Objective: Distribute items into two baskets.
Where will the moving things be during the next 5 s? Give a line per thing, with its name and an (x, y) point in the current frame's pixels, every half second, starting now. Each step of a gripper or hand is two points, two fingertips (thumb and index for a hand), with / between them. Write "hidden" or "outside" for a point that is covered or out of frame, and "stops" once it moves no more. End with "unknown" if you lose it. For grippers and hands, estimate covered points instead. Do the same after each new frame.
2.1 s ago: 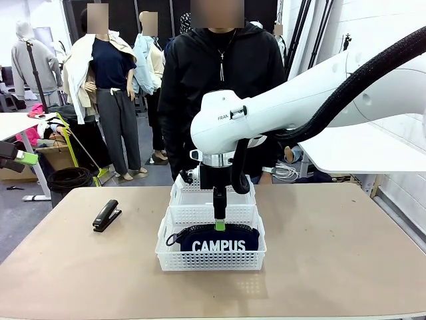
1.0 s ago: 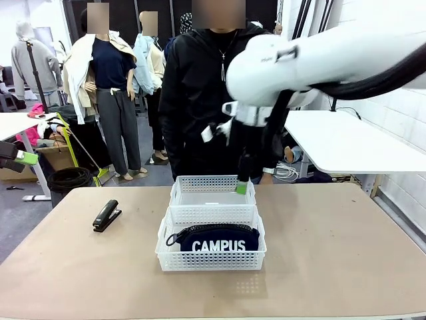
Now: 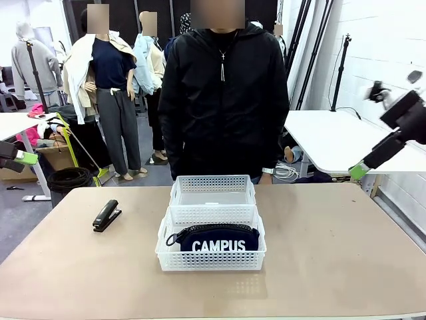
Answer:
hand on the left: outside (202, 161)/(197, 164) (173, 123)/(160, 121) (156, 138)/(138, 141) (146, 168)/(121, 181) (145, 168)/(120, 181) (144, 169)/(119, 181) (146, 168)/(121, 181) (148, 167)/(124, 179) stops
hand on the right: (258, 189)/(262, 197) (257, 189)/(261, 197) (257, 189)/(261, 197) (254, 189)/(258, 197) (251, 188)/(254, 196) (250, 188)/(254, 196) (250, 188)/(253, 196) (252, 188)/(255, 196) stops
robot's left gripper: (37, 160)/(25, 167) (36, 161)/(25, 167) (36, 161)/(25, 167) (36, 161)/(25, 167) (36, 161)/(25, 167) (36, 161)/(25, 167) (48, 159)/(35, 165) (72, 157)/(56, 162) (84, 164)/(67, 167) (94, 175)/(77, 175) (100, 182)/(83, 181)
robot's right gripper: (365, 166)/(354, 176) (385, 169)/(373, 173) (391, 166)/(381, 169) (384, 158)/(376, 166) stops

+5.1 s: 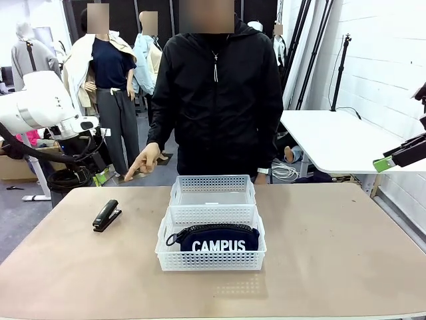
black stapler: (107, 216) (107, 216) (107, 216) (107, 216) (107, 216) (107, 214) (104, 206) (100, 197) (73, 185) (54, 177) (48, 175)
hand on the left: (149, 167)/(125, 180) (150, 168)/(126, 181) (151, 170)/(127, 182) (153, 170)/(129, 182) (154, 169)/(131, 182) (155, 169)/(132, 181) (154, 167)/(131, 179) (154, 165)/(131, 176) (165, 181)/(154, 189) (172, 190)/(168, 197) (172, 189)/(167, 196)
robot's left gripper: (102, 182)/(85, 181) (106, 190)/(88, 189) (109, 204)/(91, 201) (112, 214)/(95, 211) (112, 219)/(95, 215) (109, 222)/(100, 219) (107, 221)/(101, 220) (104, 205)/(97, 203) (81, 182)/(73, 181) (57, 179)/(49, 177) (54, 180)/(47, 178)

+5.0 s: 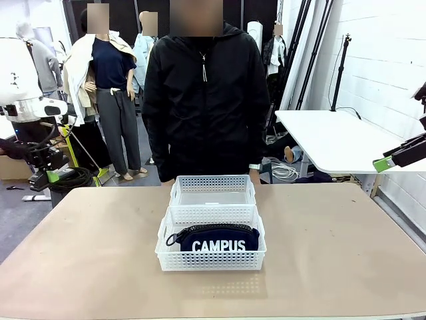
black stapler: (48, 175) (48, 175) (48, 175) (50, 174) (55, 169) (72, 165) (97, 164) (121, 165) (144, 168) (164, 174) (181, 177)
hand on the left: (172, 189)/(167, 196) (187, 174)/(182, 184) (202, 159)/(197, 172) (212, 151)/(207, 165) (212, 150)/(207, 164) (214, 150)/(209, 164) (217, 150)/(212, 164) (219, 151)/(213, 165) stops
hand on the right: (249, 187)/(252, 195) (249, 187)/(253, 195) (249, 187)/(253, 195) (250, 187)/(253, 195) (251, 187)/(254, 195) (251, 187)/(255, 195) (253, 187)/(257, 195) (255, 188)/(259, 196) stops
robot's left gripper: (54, 180)/(47, 178) (55, 180)/(47, 178) (55, 180)/(47, 178) (55, 180)/(47, 178) (55, 176)/(48, 174) (72, 172)/(67, 169) (100, 168)/(97, 166) (122, 171)/(120, 168) (143, 174)/(141, 171) (162, 179)/(160, 176) (180, 183)/(179, 179)

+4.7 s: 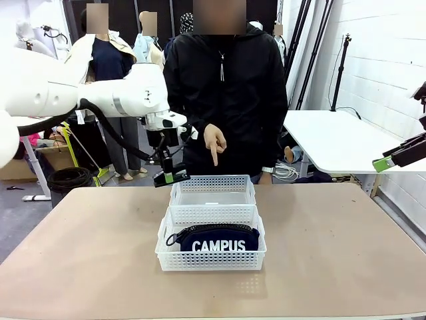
black stapler: (171, 175) (188, 178) (194, 185) (196, 190) (197, 195) (197, 199) stops
hand on the left: (222, 151)/(216, 165) (222, 151)/(216, 165) (222, 151)/(216, 165) (222, 151)/(217, 165) (222, 151)/(216, 165) (222, 151)/(216, 165) (221, 150)/(215, 164) (214, 155)/(211, 163) outside outside outside
robot's left gripper: (170, 181)/(168, 178) (187, 183)/(185, 180) (193, 190)/(191, 186) (194, 195)/(193, 191) (194, 202)/(193, 198) (194, 201)/(194, 197) (195, 201)/(193, 193) (195, 198)/(193, 188) stops

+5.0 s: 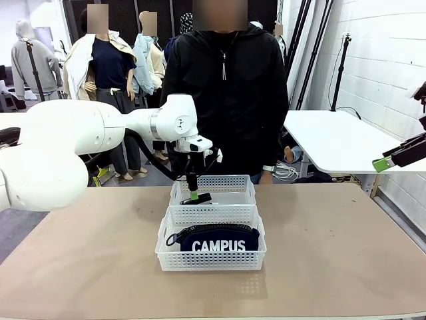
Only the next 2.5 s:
robot's left gripper: (195, 198)/(193, 188) (190, 177)/(184, 167) (154, 159)/(146, 151) (106, 144)/(96, 139) (62, 166)/(57, 159) (51, 176)/(48, 167)

